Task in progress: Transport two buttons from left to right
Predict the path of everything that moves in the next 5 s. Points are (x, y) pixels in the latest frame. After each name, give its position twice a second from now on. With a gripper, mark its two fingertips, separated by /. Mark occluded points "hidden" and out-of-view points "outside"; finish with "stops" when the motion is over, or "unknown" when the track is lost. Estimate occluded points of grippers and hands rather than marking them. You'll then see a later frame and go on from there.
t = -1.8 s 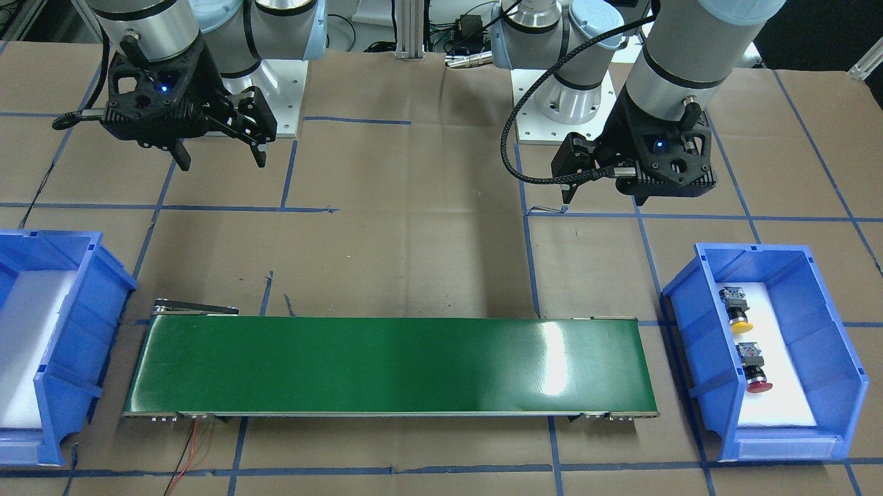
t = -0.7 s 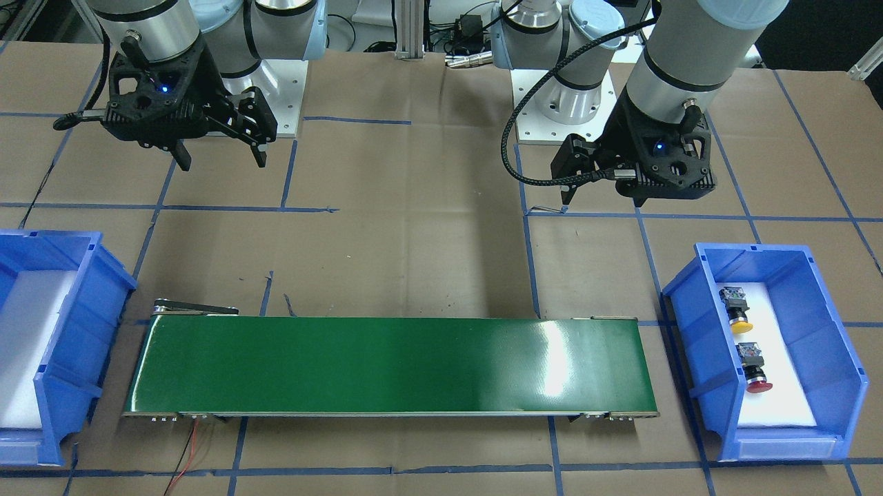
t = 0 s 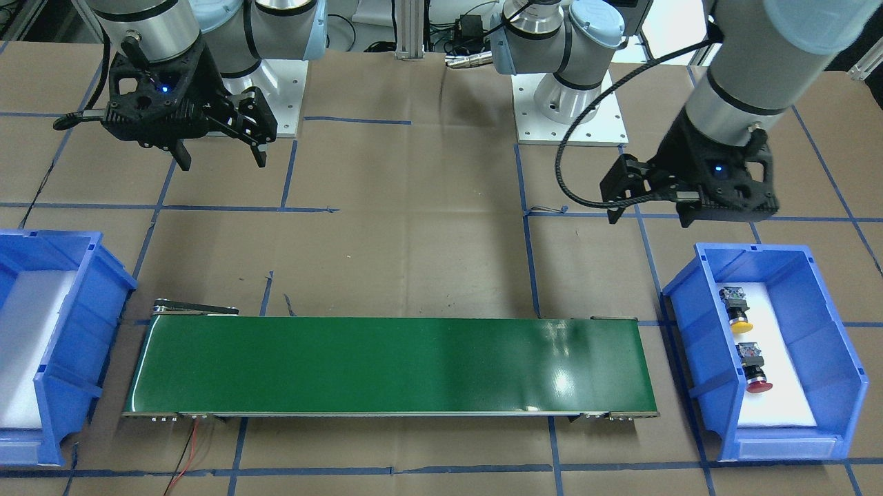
yellow push button: (737, 310) (737, 310) (737, 310) (737, 310) (737, 310) (737, 310) (737, 310) (737, 310) (737, 310) (747, 306) (768, 298)
robot's left gripper: (677, 222)/(611, 219) (779, 253)/(717, 248) (823, 275)/(765, 270) (821, 280)/(765, 275) (797, 286)/(745, 282) (790, 288)/(741, 286) (771, 298)/(724, 296) (756, 310)/(710, 308) (750, 311)/(714, 310) (751, 309)/(730, 309) (792, 290)/(769, 289)

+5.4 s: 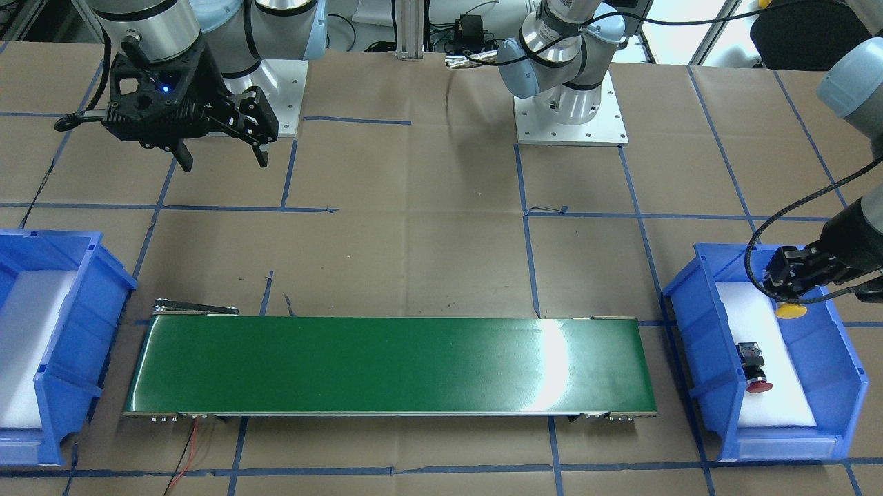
yellow push button: (785, 292) (706, 307) (628, 321) (576, 334) (569, 344) (562, 354) (552, 359) (536, 357) (522, 357) (509, 357) (494, 357)
robot's left gripper: (791, 291)/(767, 290) (726, 306)/(700, 307) (627, 313)/(602, 315) (576, 332)/(551, 334) (569, 352)/(545, 355) (568, 352)/(545, 355) (576, 350)/(539, 356) (596, 345)/(541, 353) (624, 328)/(563, 337) (693, 334)/(631, 338) (799, 334)/(736, 331)

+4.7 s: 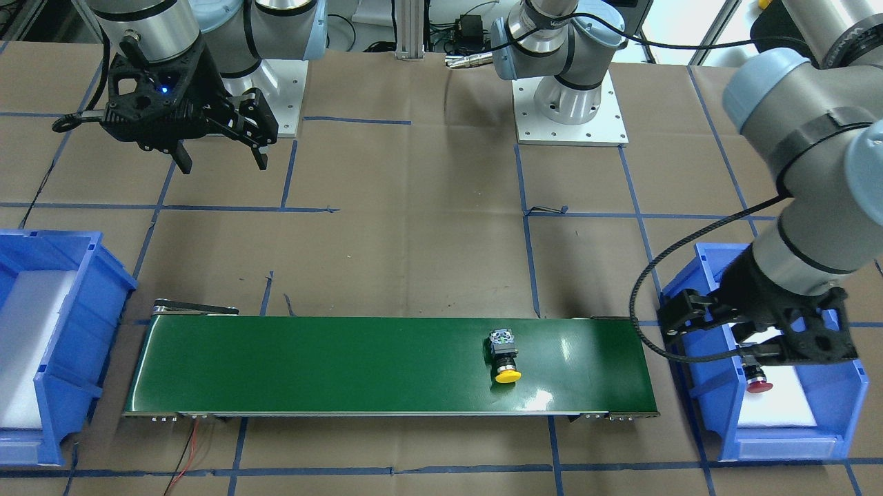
yellow push button: (504, 357) (489, 357) (474, 357) (461, 357) (446, 357) (431, 356) (416, 355) (402, 355) (388, 355) (373, 355) (357, 355)
red push button: (753, 368) (753, 368) (753, 368) (753, 368) (753, 368) (753, 368) (754, 368) (759, 369) (766, 367) (787, 349) (778, 343)
robot's left gripper: (730, 336)/(667, 338) (826, 332)/(763, 327) (841, 332)/(782, 324) (831, 347)/(774, 341) (815, 365)/(760, 360) (792, 374)/(740, 370) (784, 376)/(734, 372) (775, 377)/(735, 374) (774, 380)/(756, 379) (805, 355)/(785, 354) (828, 336)/(807, 334)
robot's right gripper: (262, 166)/(193, 169) (261, 166)/(192, 170) (261, 166)/(192, 169) (261, 166)/(192, 169) (261, 166)/(192, 169) (262, 167)/(193, 171) (262, 170)/(194, 173) (263, 173)/(195, 176) (263, 174)/(195, 177) (263, 175)/(194, 178) (259, 202)/(189, 205)

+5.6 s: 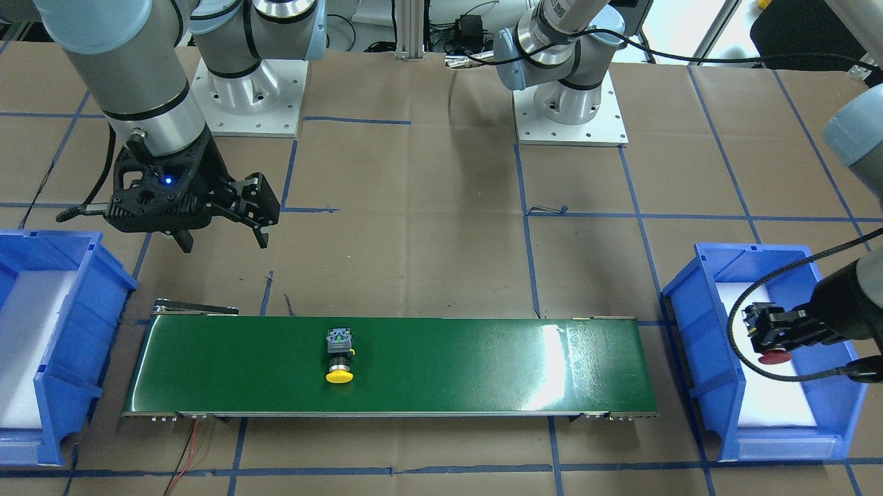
yellow push button: (339, 355) (324, 355) (309, 355) (293, 355) (278, 356) (262, 357) (212, 353) (119, 344) (25, 335) hidden hidden
red push button: (768, 336) (683, 337) (613, 339) (592, 343) (581, 347) (572, 350) (560, 351) (545, 351) (530, 350) (517, 350) (502, 350)
robot's left gripper: (777, 346)/(756, 346) (684, 346)/(663, 347) (620, 347)/(600, 349) (600, 354)/(581, 356) (596, 355)/(577, 356) (612, 357)/(570, 361) (635, 355)/(578, 360) (653, 320)/(591, 324) (648, 250)/(582, 251) (635, 225)/(569, 225) (635, 223)/(570, 223)
robot's right gripper: (263, 242)/(194, 246) (270, 270)/(205, 273) (273, 305)/(209, 308) (282, 323)/(222, 326) (283, 335)/(223, 337) (287, 347)/(230, 350) (279, 352)/(236, 354) (215, 357)/(189, 358) (74, 332)/(44, 333) outside (33, 303)/(7, 308)

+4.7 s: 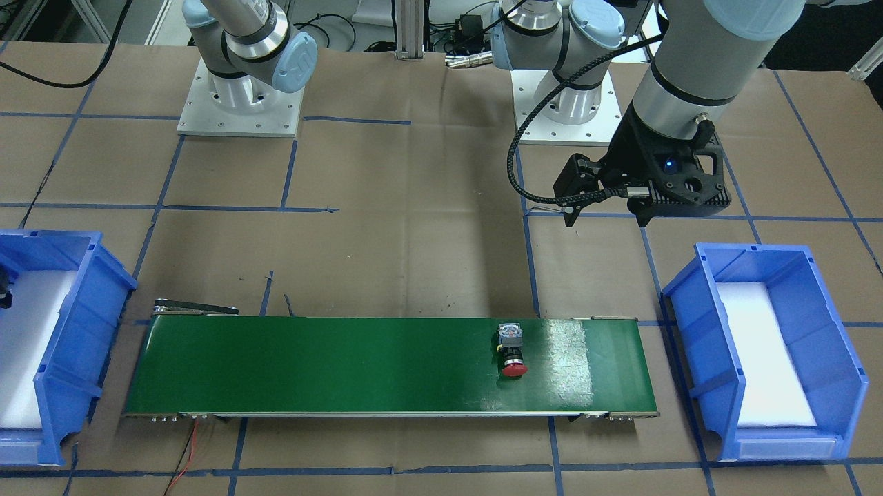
red push button: (512, 350) (497, 350) (482, 350) (468, 350) (454, 350) (441, 350) (427, 350) (412, 350) (398, 350) (383, 350) (368, 350)
robot's right gripper: (4, 301)/outside (49, 303)/(24, 308) (71, 302)/(47, 307) (76, 298)/(29, 308) (45, 287)/outside (1, 272)/outside (101, 270)/(28, 263) (187, 253)/(114, 244) (192, 252)/(120, 243) (196, 250)/(125, 241) (198, 247)/(128, 238)

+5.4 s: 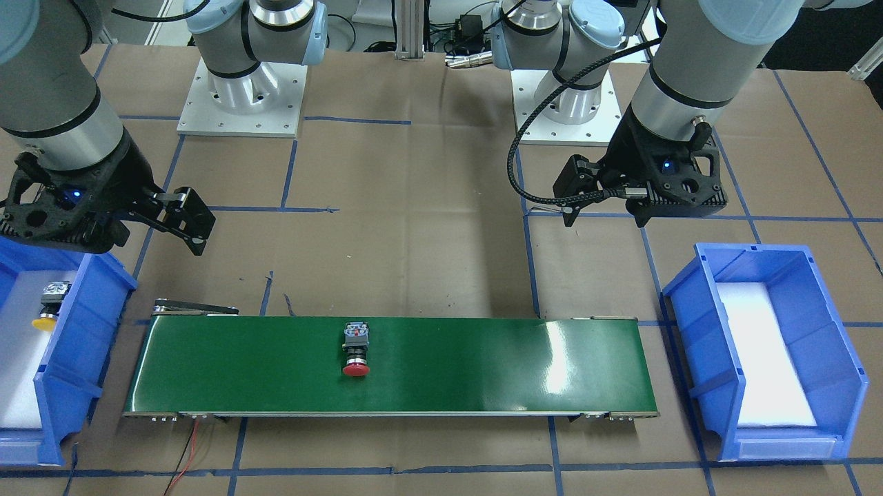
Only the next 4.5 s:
red push button: (356, 350) (341, 350) (326, 350) (310, 350) (295, 350) (279, 351) (263, 351) (207, 344) (120, 330) (33, 316)
robot's right gripper: (199, 248)/(129, 239) (201, 250)/(132, 242) (216, 259)/(151, 251) (242, 288)/(179, 285) (276, 324)/(215, 330) (281, 332)/(221, 337) (286, 337)/(229, 342) (280, 341)/(232, 344) (219, 339)/(191, 339) (84, 307)/(49, 306)

